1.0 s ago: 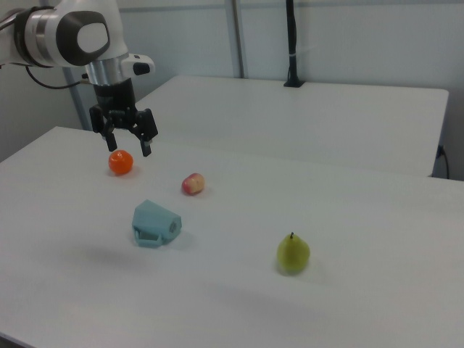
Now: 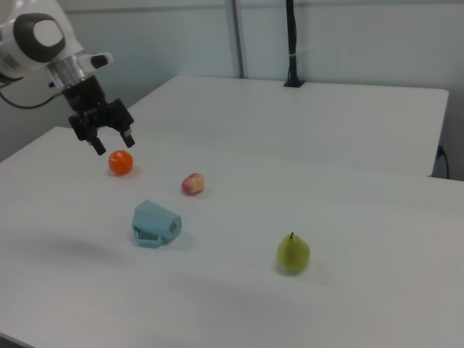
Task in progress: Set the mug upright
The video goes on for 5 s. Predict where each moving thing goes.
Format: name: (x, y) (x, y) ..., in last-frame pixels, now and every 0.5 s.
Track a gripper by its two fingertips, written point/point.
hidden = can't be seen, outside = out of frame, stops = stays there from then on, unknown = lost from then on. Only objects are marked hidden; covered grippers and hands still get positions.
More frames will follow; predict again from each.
teal faceted mug: (155, 224) (155, 224) (155, 224) (155, 224) (154, 221) (152, 216) (142, 213) (131, 209) (120, 206) stops
robot gripper: (102, 154)/(131, 146) (113, 180)/(131, 167) (125, 201)/(137, 188) (139, 217)/(149, 207) (148, 219)/(156, 212) (154, 213)/(158, 210) (149, 210)/(153, 209) (141, 209)/(146, 209) (134, 208)/(139, 208) (129, 184)/(146, 187) (126, 158)/(156, 162)

